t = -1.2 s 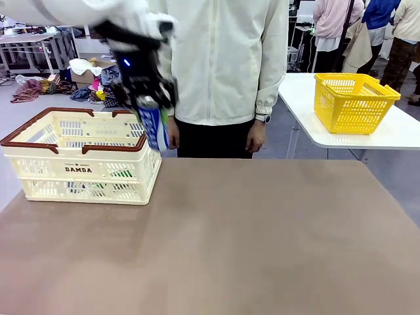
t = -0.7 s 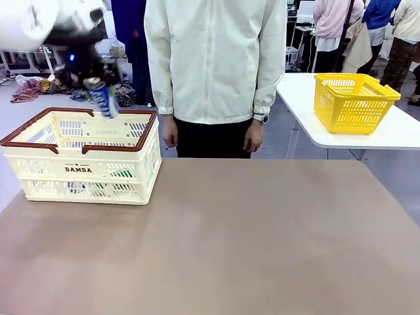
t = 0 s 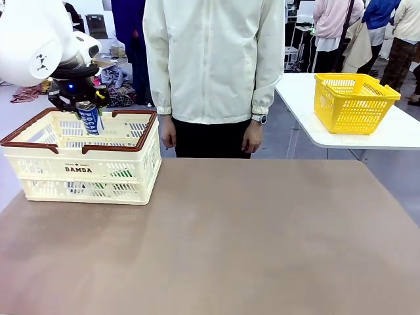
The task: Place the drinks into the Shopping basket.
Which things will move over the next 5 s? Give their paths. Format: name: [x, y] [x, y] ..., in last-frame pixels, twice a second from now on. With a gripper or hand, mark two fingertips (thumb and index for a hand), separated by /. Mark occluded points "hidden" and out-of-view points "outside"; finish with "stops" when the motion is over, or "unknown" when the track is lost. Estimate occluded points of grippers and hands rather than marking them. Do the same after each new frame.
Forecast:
blue Pocari Sweat can: [90, 118] [92, 124] [91, 129] [89, 137] [90, 145] [100, 155] [114, 169] stops
robot's left gripper: [101, 116]/[82, 118] [101, 115]/[81, 117] [101, 127]/[83, 127] [98, 135]/[81, 136] [101, 148]/[85, 148] [103, 144]/[81, 145] [102, 135]/[76, 136] [100, 117]/[80, 125] [52, 84]/[51, 115] [54, 77]/[55, 106] [52, 78]/[54, 109]

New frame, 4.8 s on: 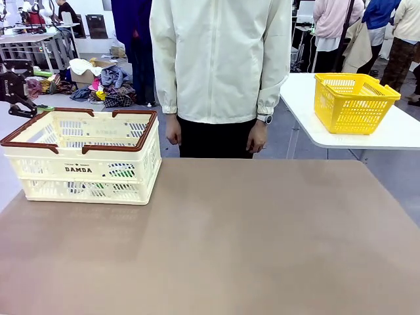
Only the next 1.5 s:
human hand on the right: [247, 150]/[251, 153] [245, 146]/[250, 148] [246, 146]/[250, 150] [255, 149]/[260, 152]

